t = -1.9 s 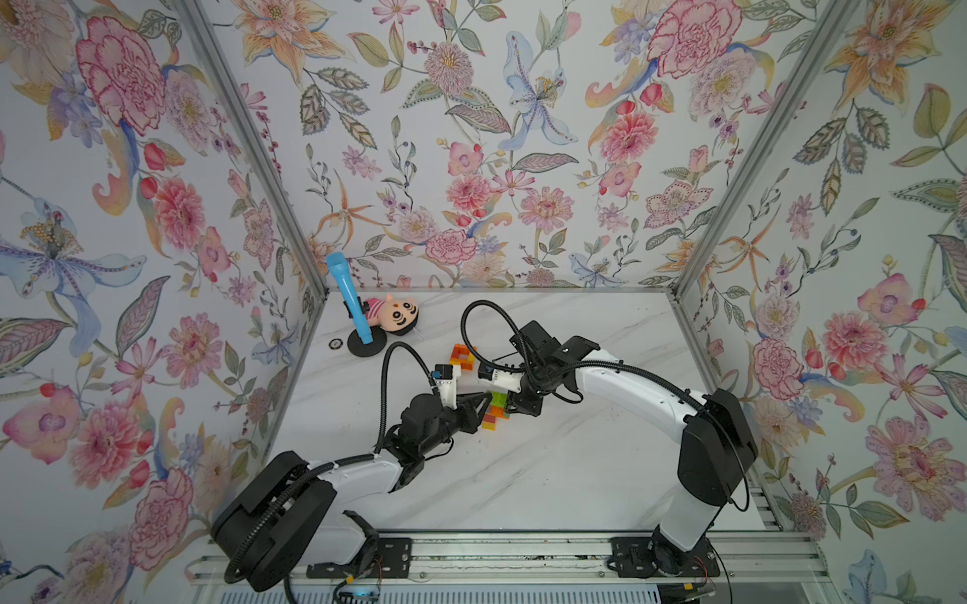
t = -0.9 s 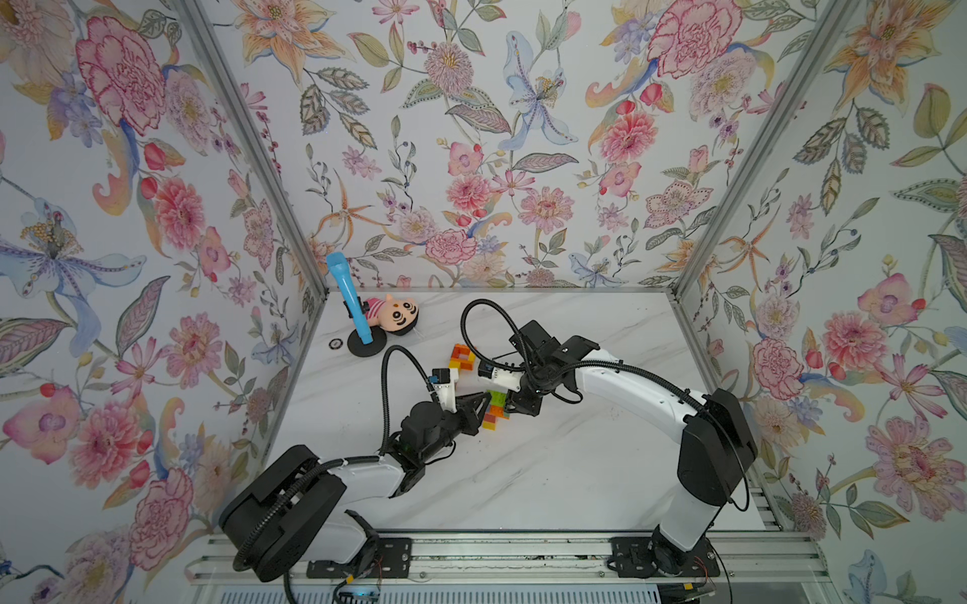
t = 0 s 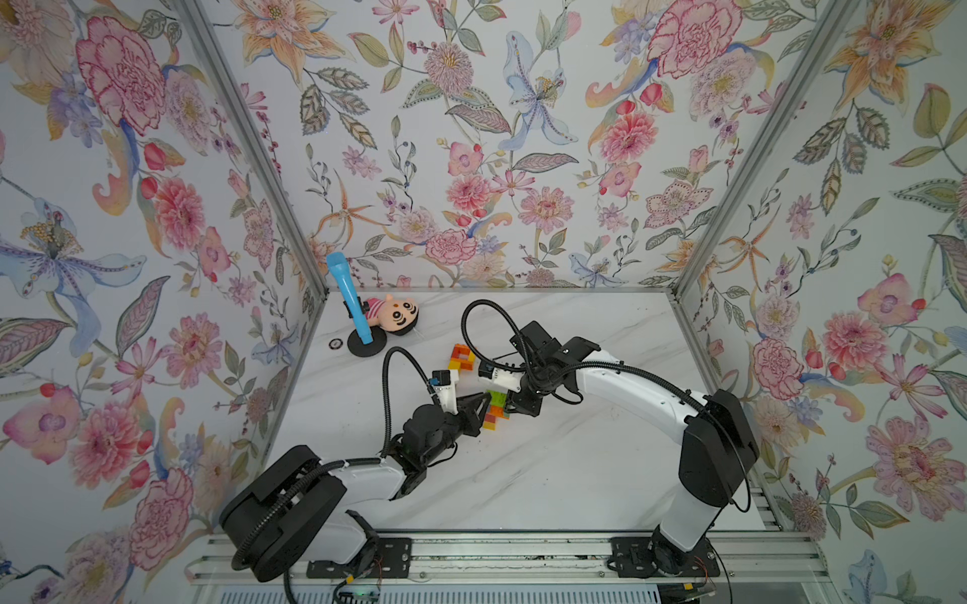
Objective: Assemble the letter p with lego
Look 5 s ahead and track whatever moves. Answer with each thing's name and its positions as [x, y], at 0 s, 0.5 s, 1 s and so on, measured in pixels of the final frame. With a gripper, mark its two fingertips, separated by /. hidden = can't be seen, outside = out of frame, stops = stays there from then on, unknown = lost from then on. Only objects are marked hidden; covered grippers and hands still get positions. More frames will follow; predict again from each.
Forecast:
multicolored lego P with green top: [494, 408] [494, 408] [491, 401] [492, 397] [491, 397] [491, 396] [491, 396] [491, 397] [493, 400] [501, 384] [503, 377]
robot's left gripper: [484, 398]/[491, 399] [483, 398]/[491, 399] [475, 410]/[495, 414] [464, 412]/[489, 424] [474, 403]/[495, 417] [477, 402]/[493, 413] [480, 402]/[492, 411] [479, 404]/[490, 412] [477, 408]/[488, 416] [491, 391]/[502, 398] [493, 374]/[505, 378]
robot's right gripper: [506, 410]/[509, 398] [506, 410]/[509, 398] [503, 404]/[507, 392] [505, 400]/[510, 390] [504, 400]/[509, 391] [503, 399]/[508, 391] [503, 401]/[507, 392] [502, 403]/[507, 393] [508, 400]/[518, 383] [538, 370]/[556, 354] [562, 378]/[586, 365]

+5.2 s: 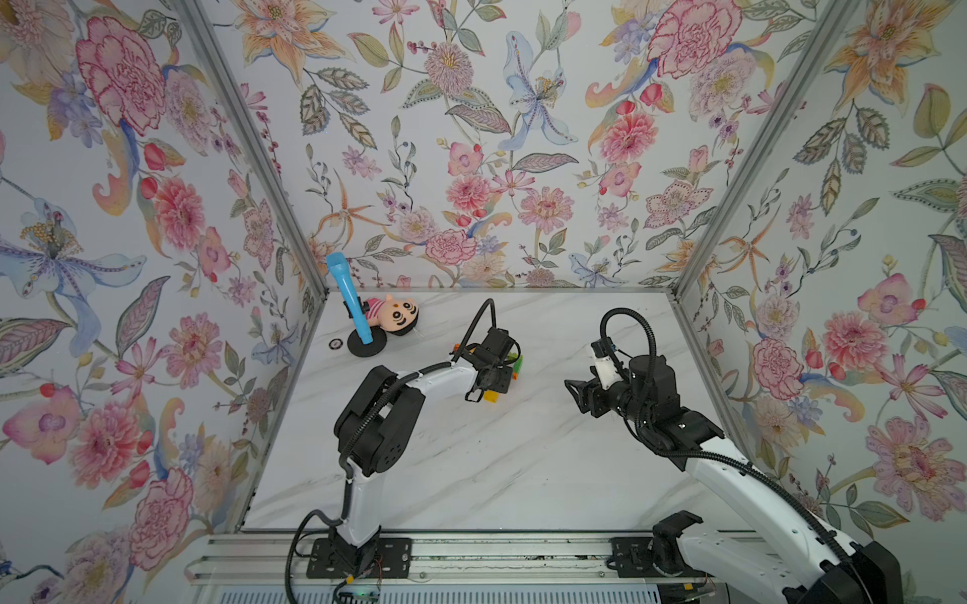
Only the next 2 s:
robot's left gripper: [491, 375]/[503, 378] [479, 381]/[500, 386] [427, 343]/[468, 348] [334, 373]/[375, 365] [348, 374]/[388, 372]
robot's right gripper: [566, 382]/[590, 369] [569, 380]/[595, 367] [605, 372]/[642, 369] [619, 379]/[659, 380] [609, 375]/[645, 372]

